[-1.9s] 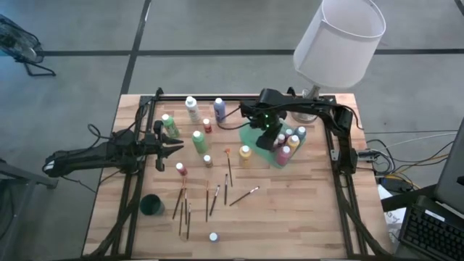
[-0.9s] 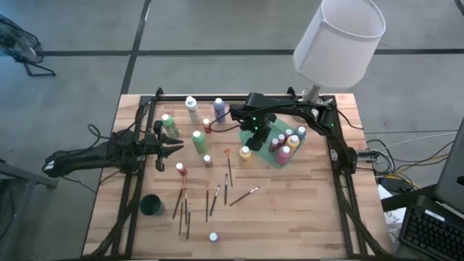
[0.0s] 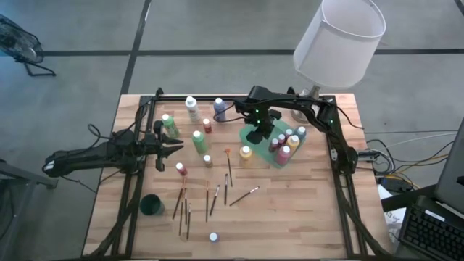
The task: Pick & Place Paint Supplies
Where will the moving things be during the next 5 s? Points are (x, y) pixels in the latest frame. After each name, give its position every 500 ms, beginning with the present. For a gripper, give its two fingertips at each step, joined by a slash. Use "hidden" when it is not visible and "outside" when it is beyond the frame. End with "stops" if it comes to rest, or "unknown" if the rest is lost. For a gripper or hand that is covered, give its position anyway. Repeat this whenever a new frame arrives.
robot's right gripper: (267, 140)/(267, 140) (271, 147)/(271, 146) (271, 141)/(271, 141) (273, 140)/(273, 140) (276, 142)/(276, 142) (276, 141)/(276, 141) (271, 131)/(271, 131) (252, 123)/(252, 123) (247, 130)/(247, 130) (238, 129)/(238, 129) (257, 135)/(257, 135)

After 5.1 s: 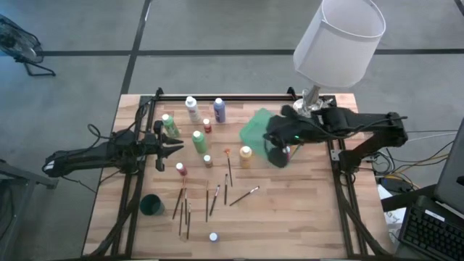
robot's left gripper: (186, 144)/(186, 148) (186, 142)/(186, 145) (185, 136)/(185, 139) (184, 134)/(185, 137) (184, 133)/(185, 136) (184, 132)/(184, 136) (184, 133)/(185, 136) (184, 132)/(184, 135) (183, 130)/(184, 133) (185, 128)/(186, 132) (187, 125)/(188, 128)
robot's right gripper: (264, 137)/(264, 136) (296, 128)/(296, 128) (293, 129)/(293, 129) (305, 121)/(305, 121) (281, 125)/(281, 125) (275, 139)/(275, 135) (277, 126)/(277, 126) (298, 123)/(298, 123) (295, 137)/(295, 137) (293, 142)/(293, 141) (293, 143)/(293, 143)

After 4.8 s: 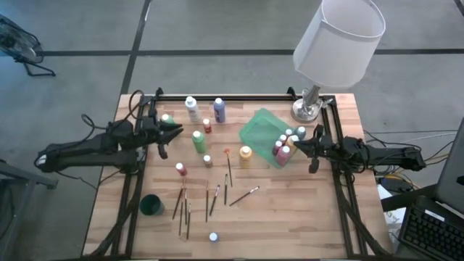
robot's left gripper: (187, 127)/(188, 131) (190, 118)/(191, 122) (205, 109)/(207, 112) (220, 83)/(225, 89) (222, 70)/(229, 80) (211, 60)/(218, 71) (200, 57)/(207, 66) (207, 66)/(212, 74) (206, 70)/(212, 78) (210, 80)/(214, 88) (211, 93)/(213, 101)
robot's right gripper: (293, 143)/(293, 143) (293, 143)/(293, 143) (292, 155)/(292, 155) (294, 164)/(294, 163) stops

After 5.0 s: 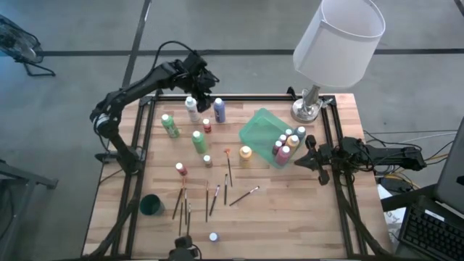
large blue paint bottle: (220, 111) (220, 111) (220, 111) (220, 111) (220, 111) (223, 108) (232, 101) (245, 99) (261, 105) (270, 114) (269, 121)
robot's left gripper: (211, 93)/(213, 101) (213, 96)/(216, 104) (217, 96)/(220, 104) (219, 99)/(221, 106) (220, 99)/(221, 104) (219, 100)/(221, 104) (224, 89)/(225, 94) (242, 86)/(243, 92) (259, 93)/(260, 99) (271, 104)/(271, 110) (270, 110)/(270, 116)

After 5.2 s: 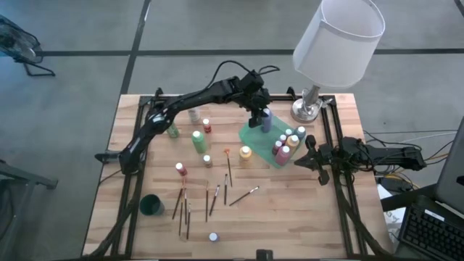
robot's left gripper: (267, 110)/(267, 115) (264, 111)/(264, 116) (265, 110)/(265, 117) (266, 110)/(266, 115) (264, 101)/(264, 106) (264, 102)/(264, 107) (265, 99)/(265, 107) (259, 85)/(259, 95) (227, 93)/(226, 103) (194, 110)/(194, 120) (188, 129)/(188, 138)

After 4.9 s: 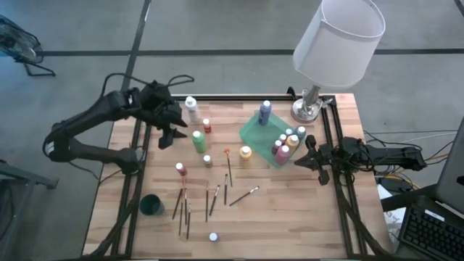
large green paint bottle: (199, 142) (199, 142) (199, 142) (199, 142) (200, 142) (201, 142) (201, 142) (211, 127) (234, 110) (248, 110) (254, 120)
robot's left gripper: (187, 126)/(187, 136) (189, 132)/(190, 140) (193, 129)/(195, 138) (196, 131)/(198, 139) (200, 131)/(201, 139) (200, 132)/(201, 137) (200, 132)/(201, 137) (207, 118)/(208, 124) (230, 94)/(231, 101) (250, 101)/(250, 107) (256, 109)/(256, 115)

